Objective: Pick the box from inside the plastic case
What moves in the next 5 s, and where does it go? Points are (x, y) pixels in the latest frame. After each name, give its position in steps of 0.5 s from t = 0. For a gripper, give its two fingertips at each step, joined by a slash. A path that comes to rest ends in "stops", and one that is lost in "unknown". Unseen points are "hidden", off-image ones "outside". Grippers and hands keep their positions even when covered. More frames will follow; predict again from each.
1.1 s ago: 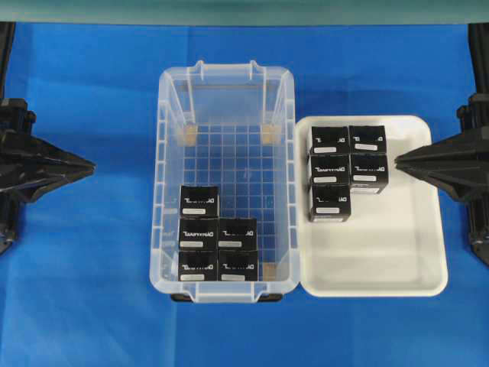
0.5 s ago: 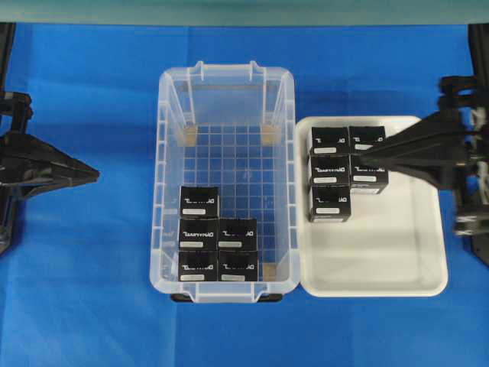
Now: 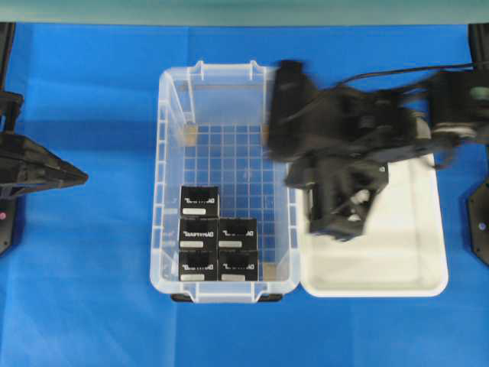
small black box with white label: (199, 201) (199, 201) (199, 201) (199, 201) (200, 201) (200, 199) (200, 194) (198, 173) (199, 153) (262, 148) (346, 160)
robot's left gripper: (76, 167)/(76, 167) (60, 165)/(60, 165) (58, 165)/(58, 165) (59, 158)/(59, 158) (59, 154)/(59, 154) (61, 153)/(61, 153) (59, 154)/(59, 154) (61, 155)/(61, 155) (63, 151)/(63, 151) stops
robot's right gripper: (290, 188)/(290, 188) (226, 192)/(225, 184) (213, 195)/(208, 141) (211, 217)/(205, 168) (201, 223)/(197, 175) (197, 223)/(195, 177) (197, 217)/(196, 173) (196, 204)/(196, 174) (193, 176)/(194, 142) (241, 157)/(238, 117) (360, 186)/(354, 145)

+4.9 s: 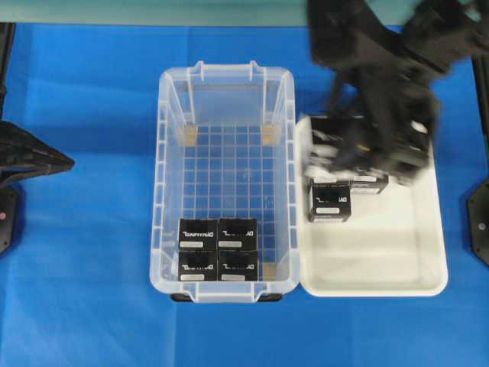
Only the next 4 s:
small black box with white label: (332, 150) (394, 197) (387, 207) (375, 205) (372, 205) (373, 211) stops
robot's right gripper: (335, 174)/(328, 132) (395, 219)/(392, 184) (384, 229)/(384, 196) (370, 227)/(368, 195) (368, 226)/(367, 194) (365, 228)/(362, 181) (377, 218)/(380, 168) (406, 209)/(405, 152) (426, 196)/(421, 133)

